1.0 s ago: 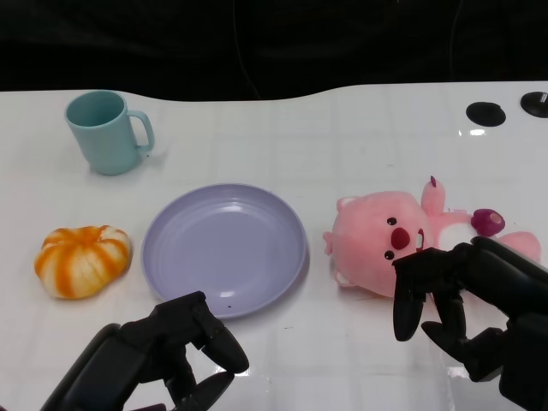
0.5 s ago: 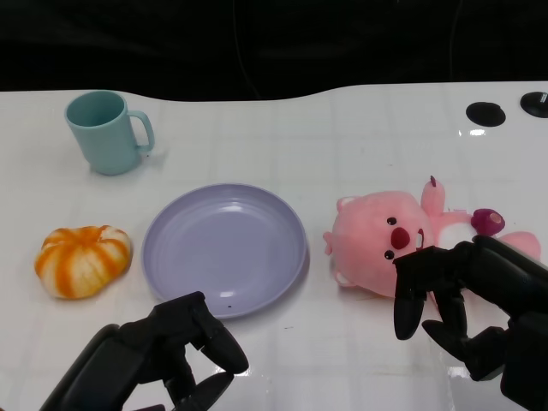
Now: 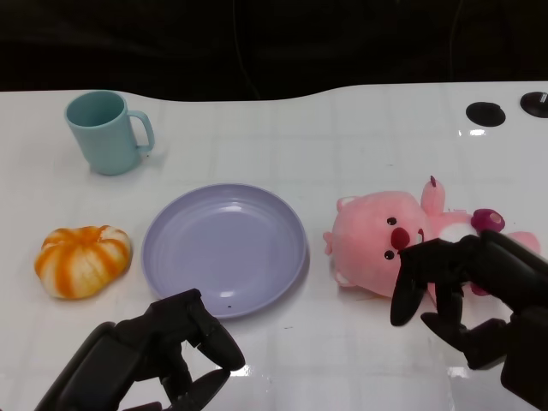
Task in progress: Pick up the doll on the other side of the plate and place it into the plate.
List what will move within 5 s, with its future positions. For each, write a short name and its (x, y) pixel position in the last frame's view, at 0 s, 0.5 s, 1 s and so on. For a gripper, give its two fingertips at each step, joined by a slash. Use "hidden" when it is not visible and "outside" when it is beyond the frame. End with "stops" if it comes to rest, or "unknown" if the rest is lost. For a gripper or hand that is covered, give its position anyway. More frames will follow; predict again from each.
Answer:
pink plush doll: (418, 245) (418, 245) (418, 245) (418, 245) (416, 241) (411, 232) (404, 225) (395, 222) (388, 222) (388, 206) (365, 185)
left gripper: (229, 371)/(241, 366) (227, 372)/(240, 366) (229, 371)/(243, 366) (230, 370)/(244, 364) (230, 370)/(243, 365) (229, 373)/(243, 367) (233, 380)/(247, 374) (239, 389)/(253, 382) (237, 384)/(251, 378) (229, 381)/(244, 375) (235, 383)/(249, 377)
right gripper: (421, 316)/(396, 325) (438, 283)/(410, 210) (455, 270)/(437, 181) (455, 263)/(443, 193) (448, 257)/(439, 196) (439, 250)/(428, 203) (428, 241)/(417, 201) (418, 238)/(405, 192) (412, 235)/(401, 189) (407, 218)/(412, 174) (388, 196)/(389, 150)

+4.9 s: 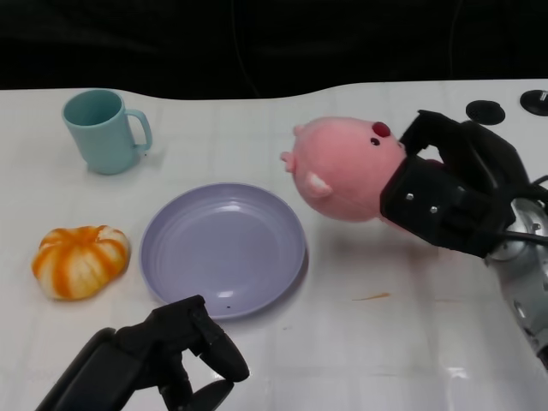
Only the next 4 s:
pink plush doll: (375, 182) (324, 199) (272, 217) (221, 235) (226, 234) (230, 233) stops
left gripper: (232, 383)/(247, 377) (245, 384)/(260, 378) (259, 386)/(273, 380) (272, 388)/(286, 382) (273, 387)/(287, 382) (275, 387)/(288, 381) (266, 384)/(280, 378) (253, 384)/(266, 378) (245, 387)/(259, 381)
right gripper: (398, 193)/(401, 149) (348, 204)/(343, 153) (297, 214)/(285, 158) (247, 224)/(228, 162) (277, 235)/(252, 177) (307, 246)/(276, 193) (390, 281)/(359, 265) (444, 319)/(414, 331) (446, 334)/(424, 349)

